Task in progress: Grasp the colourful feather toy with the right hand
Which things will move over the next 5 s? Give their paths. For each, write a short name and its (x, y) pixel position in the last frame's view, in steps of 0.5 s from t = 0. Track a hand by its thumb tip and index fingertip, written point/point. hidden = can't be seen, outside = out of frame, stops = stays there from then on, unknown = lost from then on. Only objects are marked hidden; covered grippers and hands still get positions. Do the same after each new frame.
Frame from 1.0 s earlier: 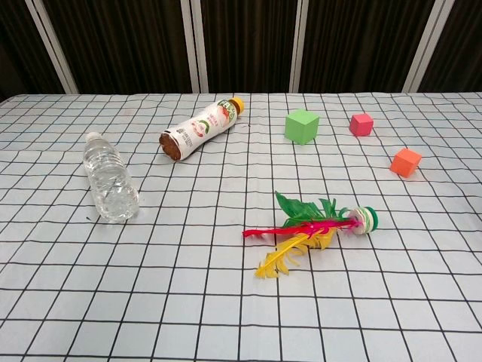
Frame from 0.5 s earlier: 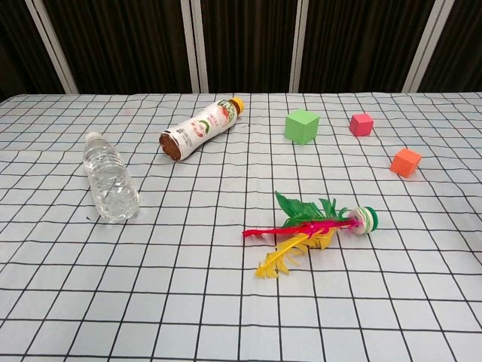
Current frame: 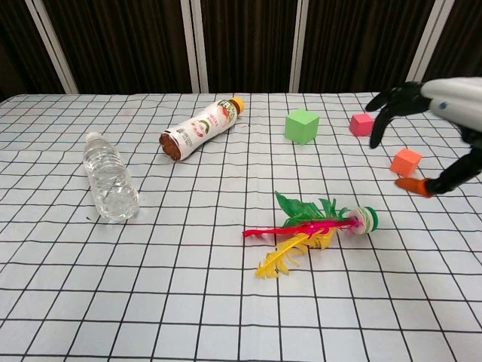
colourful feather shuttlecock toy: (316, 229) (316, 229) (316, 229) (316, 229) (315, 227) (314, 226) (315, 224) (340, 197) (393, 183) stops
right robot hand: (396, 182)/(373, 147) (316, 221)/(299, 189) (292, 217)/(280, 194) (288, 215)/(282, 198) (284, 210)/(282, 197) (283, 202)/(279, 194) (285, 198)/(282, 196) (339, 161)/(334, 160) (416, 127)/(407, 123) (462, 124)/(435, 87) outside

